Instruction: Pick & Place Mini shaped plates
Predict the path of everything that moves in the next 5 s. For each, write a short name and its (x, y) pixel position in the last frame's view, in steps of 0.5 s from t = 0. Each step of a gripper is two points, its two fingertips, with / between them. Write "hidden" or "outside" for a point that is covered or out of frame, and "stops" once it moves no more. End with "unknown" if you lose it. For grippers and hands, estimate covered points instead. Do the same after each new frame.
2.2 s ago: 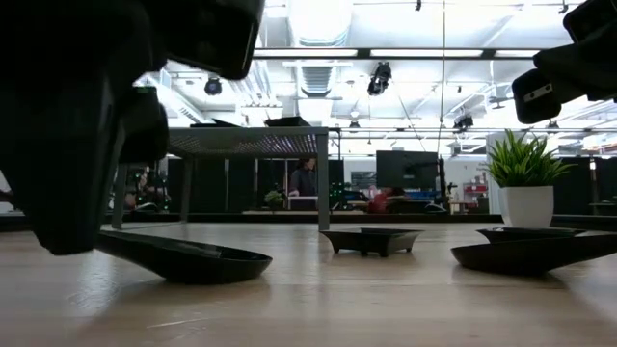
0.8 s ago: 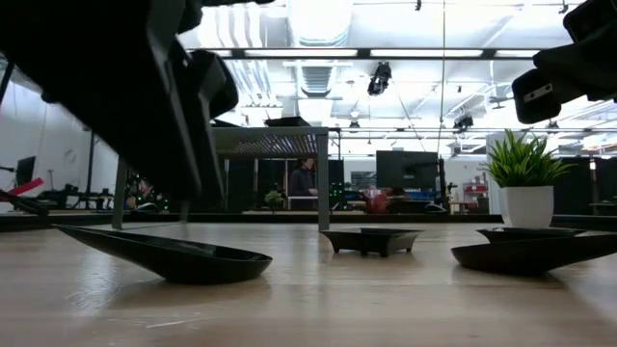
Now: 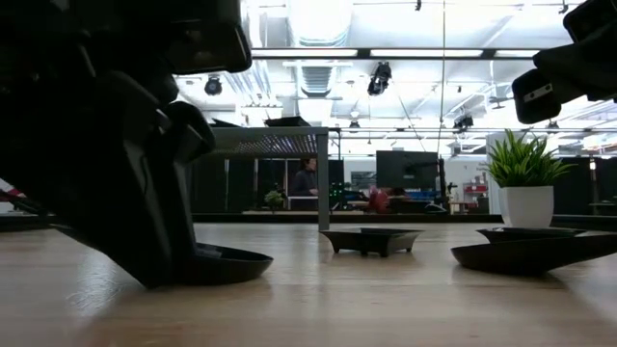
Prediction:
black teardrop-shaped plate: (170, 256) (177, 211) (214, 116) (245, 68) (243, 104) (240, 119) (236, 123) stops
robot's left gripper: (185, 269)/(167, 277) (183, 251)/(182, 251) (228, 58)/(228, 58) (260, 61)/(260, 61) (248, 103)/(248, 103) (246, 121)/(246, 121) (245, 121)/(246, 121) (245, 119)/(249, 119) (259, 97)/(261, 94) (314, 27)/(312, 20) (344, 156)/(342, 158)

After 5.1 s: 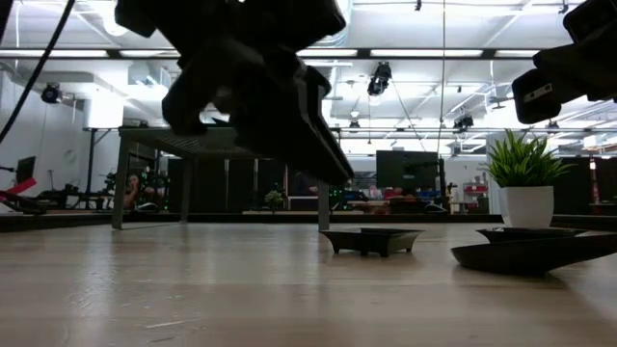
black square mini plate: (372, 241) (372, 241) (371, 237) (344, 202) (266, 96) (250, 49) (277, 75) (284, 93) (291, 112) (286, 113) (286, 121)
robot's left gripper: (346, 173)/(343, 177) (356, 236)/(352, 245) (355, 236)/(353, 241) (341, 192)/(341, 192) (241, 72)/(241, 72) (248, 28)/(248, 28) (273, 81)/(273, 81) (283, 110)/(283, 110) (286, 106)/(286, 106) (282, 100)/(281, 106) (279, 96)/(278, 102)

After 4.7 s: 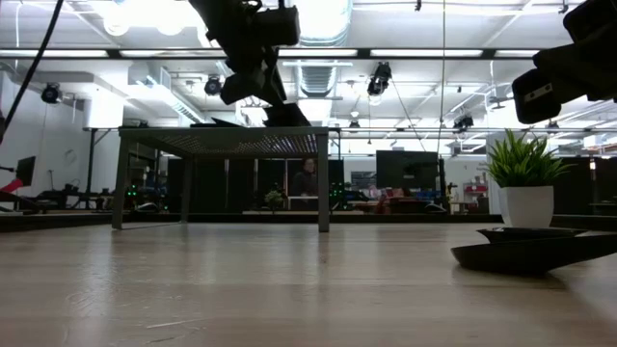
robot's left gripper: (281, 98)/(280, 105) (278, 93)/(277, 100) (256, 99)/(256, 99) (211, 48)/(211, 48) (141, 24)/(141, 24) (110, 28)/(110, 28) (100, 56)/(100, 56) (102, 61)/(102, 61) stops
robot's right gripper: (536, 59)/(536, 59) (536, 59)/(536, 59) (536, 59)/(536, 59) (536, 58)/(536, 59) (536, 59)/(536, 59) (536, 59)/(536, 59) (536, 59)/(536, 59) (536, 59)/(536, 59) (530, 58)/(530, 58) (527, 18)/(527, 18) (501, 77)/(501, 77)

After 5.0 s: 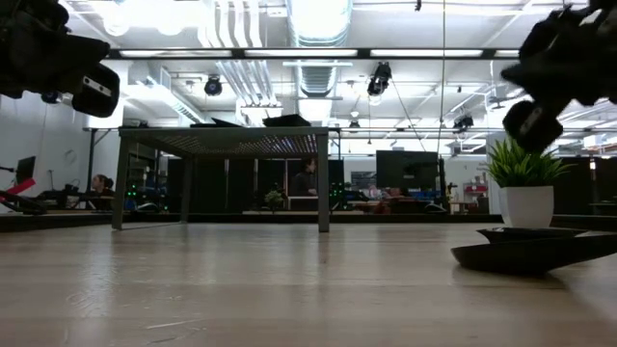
black square mini plate: (530, 239) (530, 239) (530, 239) (531, 239) (521, 237) (457, 210) (365, 125) (327, 96) (303, 101) (292, 105) (290, 110)
robot's right gripper: (501, 77)/(501, 77) (503, 161)/(503, 165) (526, 180)/(528, 190) (543, 232)/(547, 236) (536, 232)/(536, 233) (462, 201)/(462, 201) (369, 115)/(369, 115) (338, 85)/(338, 85) (309, 88)/(309, 88) (300, 100)/(300, 100) (295, 97)/(295, 97)

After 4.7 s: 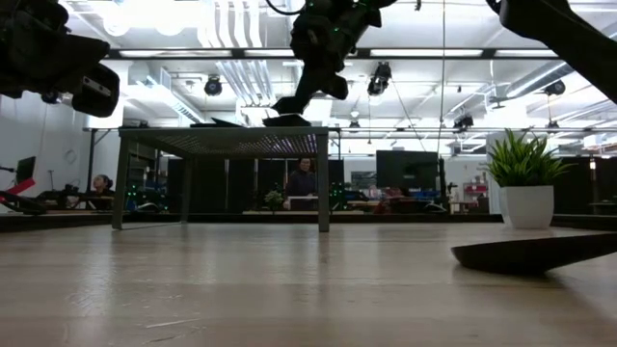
black square mini plate: (291, 106) (288, 113) (286, 119) stops
robot's right gripper: (297, 97)/(297, 97) (295, 100)/(295, 100) (292, 111)/(292, 111) (293, 109)/(295, 112) (301, 88)/(306, 98) (340, 73)/(341, 84) (449, 107)/(447, 112) (579, 166)/(585, 168) outside outside outside

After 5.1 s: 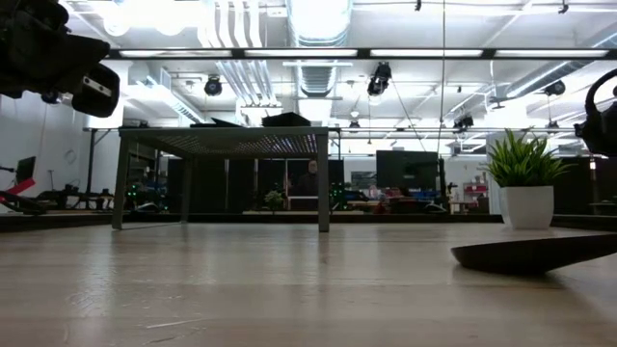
black square mini plate: hidden hidden (521, 164) (454, 111) (369, 69) (323, 76) (300, 95) (290, 108) (288, 112) stops
robot's right gripper: outside outside (583, 192)/(583, 192) (436, 106)/(436, 106) (357, 58)/(357, 58) (320, 84)/(320, 84) (292, 90)/(292, 90) (290, 104)/(290, 104) (290, 105)/(290, 105) (291, 95)/(294, 102) (324, 83)/(326, 91)

